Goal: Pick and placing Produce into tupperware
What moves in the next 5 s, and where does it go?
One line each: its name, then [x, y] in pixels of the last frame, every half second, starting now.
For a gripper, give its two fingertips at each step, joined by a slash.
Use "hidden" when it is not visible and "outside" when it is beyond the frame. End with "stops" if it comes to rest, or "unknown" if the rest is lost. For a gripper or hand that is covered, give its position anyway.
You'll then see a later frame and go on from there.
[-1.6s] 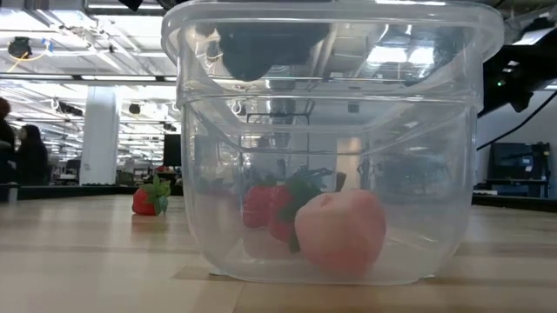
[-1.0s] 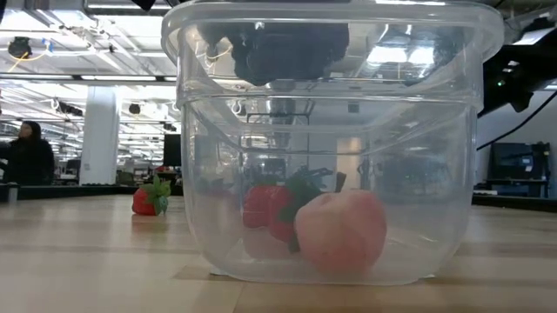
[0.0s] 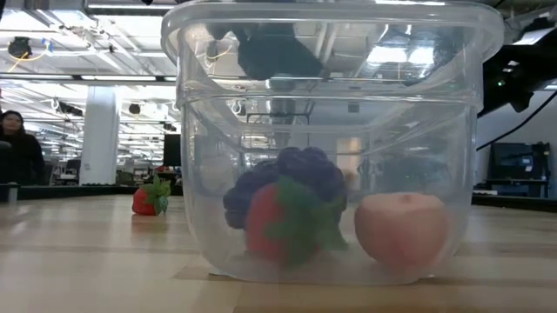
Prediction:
red toy strawberry: [151, 198] [151, 198] [151, 198] [151, 198] [151, 198] [151, 198] [151, 198] [151, 198] [156, 197] [176, 177] [201, 103]
robot's left gripper: [319, 69]/[304, 25] [221, 116]/[200, 98] [167, 156]/[143, 146] [150, 181]/[129, 176] [157, 192]/[136, 189] [163, 202]/[140, 199] [162, 201]/[144, 199] [160, 202]/[145, 202] [160, 201]/[149, 200] [179, 187]/[171, 183] [207, 112]/[203, 101]

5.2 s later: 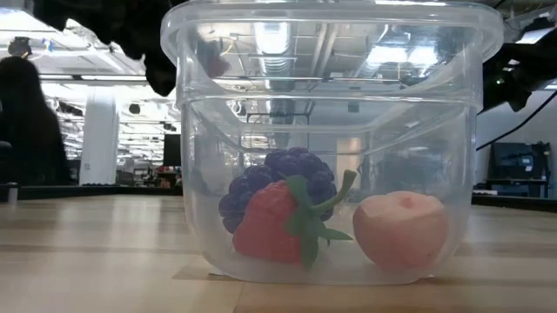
red toy strawberry: [211, 60] [208, 29] [208, 13] [230, 15] [271, 41] [268, 62] hidden hidden hidden hidden hidden
robot's left gripper: [213, 73]/[210, 59] [208, 33]/[201, 11] [212, 21]/outside [248, 17]/outside [281, 45]/[272, 13] [270, 75]/[260, 46] [275, 81]/[265, 49] [283, 83]/[270, 38] [268, 60]/[258, 22] [203, 72]/[199, 60] [166, 84]/[166, 75]
robot's right gripper: [372, 139]/[380, 150] [372, 139]/[380, 149] [372, 139]/[380, 149] [372, 138]/[380, 149] [371, 137]/[378, 148] [371, 136]/[378, 148] [371, 137]/[378, 148] [371, 137]/[378, 147] [372, 136]/[377, 147] [358, 144]/[360, 153] [332, 173]/[342, 177]

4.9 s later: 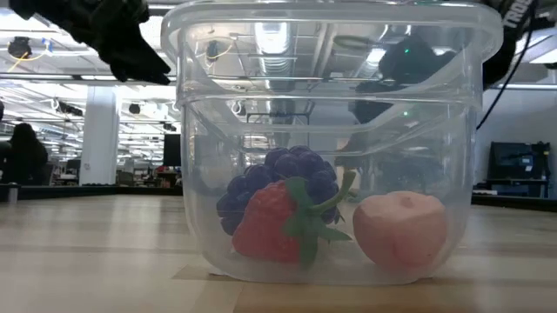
robot's left gripper: [170, 82]/[169, 72] [160, 94]/[163, 87] [164, 91]/[167, 83] [163, 92]/[167, 84] stops
robot's right gripper: [334, 166]/[343, 171] [327, 180]/[339, 183] [330, 184]/[341, 188] [332, 186]/[342, 190] [330, 183]/[341, 187] [330, 177]/[347, 185] [324, 194]/[347, 203] [323, 178]/[345, 186] [313, 141]/[331, 157] [319, 150]/[337, 164] [328, 159]/[347, 169]

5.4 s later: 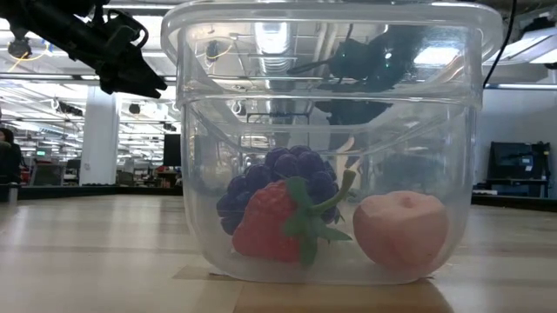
robot's right gripper: [327, 162]/[346, 170] [319, 187]/[339, 193] [323, 199]/[344, 203] [324, 200]/[343, 204] [328, 201]/[339, 203] [328, 201]/[339, 203] [328, 201]/[339, 203] [323, 199]/[334, 202] [305, 189]/[314, 195] [291, 166]/[298, 175] [270, 116]/[273, 129]

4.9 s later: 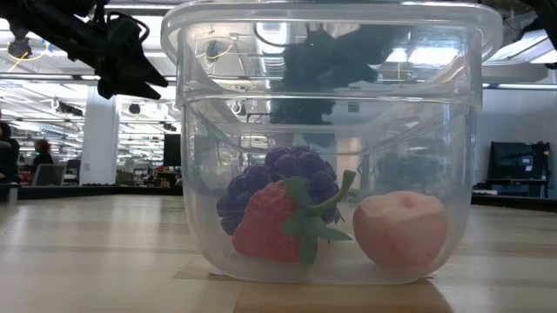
small pinkish-red toy fruit: hidden hidden [280, 76] [295, 67] [309, 57] [314, 57] [312, 63] [348, 185] [359, 220] stops
robot's left gripper: [161, 96]/[167, 86] [161, 96]/[167, 82] [162, 94]/[168, 78] [165, 89]/[170, 70] [167, 81]/[173, 60] [164, 76]/[171, 54] [161, 73]/[169, 51] [159, 77]/[167, 56] [154, 87]/[163, 68] [153, 108]/[157, 102] [156, 120]/[159, 122]
robot's right gripper: [271, 124]/[275, 136] [270, 81]/[269, 99] [275, 72]/[273, 92] [284, 65]/[279, 87] [312, 48]/[303, 76] [324, 41]/[309, 72] [317, 56]/[302, 85] [319, 68]/[299, 111] [287, 58]/[274, 100] [283, 124]/[287, 137] [266, 150]/[278, 157]

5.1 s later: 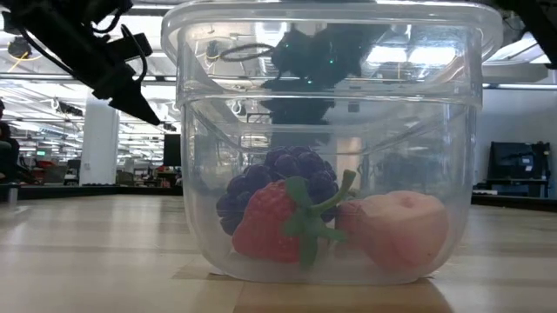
robot's left gripper: [155, 120]/[159, 123] [156, 123]/[159, 125] [158, 122]/[162, 122] [158, 122]/[161, 123] [158, 122]/[161, 123] [155, 130]/[159, 131] [159, 132]/[162, 132] stops
robot's right gripper: [267, 160]/[281, 165] [271, 180]/[286, 181] [307, 187]/[318, 187] [313, 173]/[322, 181] [295, 172]/[303, 178] [299, 194]/[306, 197] [315, 199]/[319, 201] [315, 199]/[317, 201] [313, 198]/[312, 200] [314, 198]/[312, 200] [319, 214]/[316, 213]

